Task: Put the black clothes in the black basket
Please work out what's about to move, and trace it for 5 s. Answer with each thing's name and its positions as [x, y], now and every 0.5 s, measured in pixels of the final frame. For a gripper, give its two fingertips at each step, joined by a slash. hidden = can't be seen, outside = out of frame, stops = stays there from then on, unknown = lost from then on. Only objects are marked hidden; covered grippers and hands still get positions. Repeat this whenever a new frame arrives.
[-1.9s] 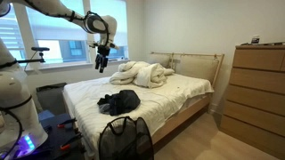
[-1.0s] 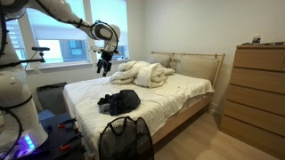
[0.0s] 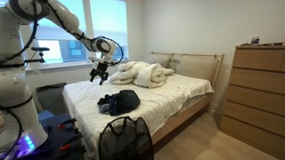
dark navy sock: [111, 105] [111, 105] [111, 105] [111, 105] [111, 105] [111, 105] [111, 105] [111, 105] [109, 103] [106, 85] [105, 72]
gripper: [100, 85]/[92, 82] [109, 87]/[100, 86] [113, 90]/[104, 89] [114, 95]/[106, 95] [113, 98]/[106, 98] [114, 100]/[107, 100] [114, 102]/[108, 101] [113, 102]/[111, 102] [113, 98]/[112, 98] [106, 79]/[105, 79] [103, 66]/[103, 66]

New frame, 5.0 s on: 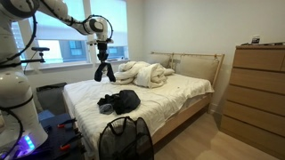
dark navy sock: [105, 72] [99, 70] [100, 67] [106, 66] [114, 72] [108, 121] hidden hidden hidden hidden hidden
gripper: [103, 66]/[103, 66] [98, 64]/[98, 64] [98, 59]/[98, 59] [101, 58]/[101, 58] [109, 64]/[109, 64] [109, 67]/[108, 68] [110, 65]/[106, 66] [107, 68]/[100, 67] [103, 76]/[93, 74] [102, 86]/[93, 83] [105, 94]/[97, 92]

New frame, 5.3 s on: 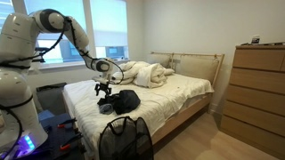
gray sock: [106, 109] [106, 109] [106, 109] [106, 109] [106, 108] [108, 100] [108, 88] [107, 85] [105, 81] [102, 80] [107, 81]
gripper: [106, 99]/[98, 96] [105, 106]/[97, 103] [112, 109]/[104, 107] [111, 110]/[106, 109] [110, 106]/[110, 106] [107, 94]/[107, 94] [106, 81]/[106, 81] [107, 76]/[107, 76] [103, 73]/[103, 73] [99, 70]/[99, 70] [106, 71]/[106, 71]

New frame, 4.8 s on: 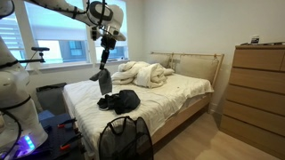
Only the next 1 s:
gray sock: [103, 80] [112, 83] [115, 137]
gripper: [102, 70]/[102, 70] [109, 73]/[109, 73] [111, 74]/[110, 74]

